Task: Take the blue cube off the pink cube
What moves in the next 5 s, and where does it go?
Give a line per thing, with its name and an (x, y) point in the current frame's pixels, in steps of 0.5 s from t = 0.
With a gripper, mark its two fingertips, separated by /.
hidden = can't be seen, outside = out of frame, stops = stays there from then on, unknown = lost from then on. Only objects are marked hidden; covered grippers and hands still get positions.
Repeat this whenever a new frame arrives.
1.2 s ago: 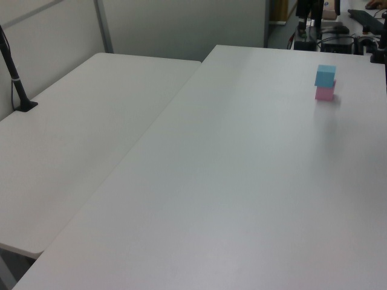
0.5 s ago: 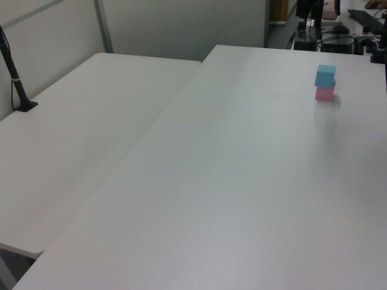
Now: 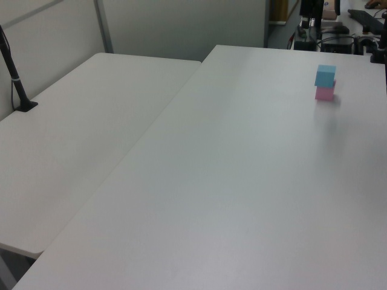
blue cube: (325, 76) (325, 76) (325, 76) (325, 76) (325, 76) (322, 74) (307, 79) (285, 98) (276, 123) (273, 127) (273, 127)
gripper: (314, 18)/(305, 28) (329, 19)/(327, 29) (334, 46)/(331, 56) (331, 59)/(328, 70) (330, 66)/(327, 76) (329, 70)/(327, 76) (312, 68)/(309, 73) (291, 91)/(288, 98) (280, 121)/(276, 128) (280, 116)/(273, 129) (294, 65)/(283, 76)

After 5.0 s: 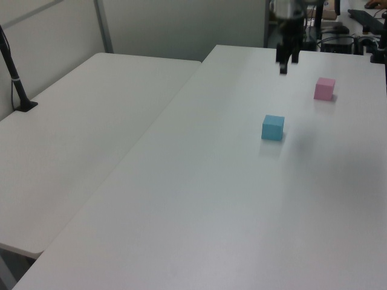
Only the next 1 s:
gripper: (294, 64)/(283, 75) (322, 19)/(309, 27) (313, 14)/(302, 23)

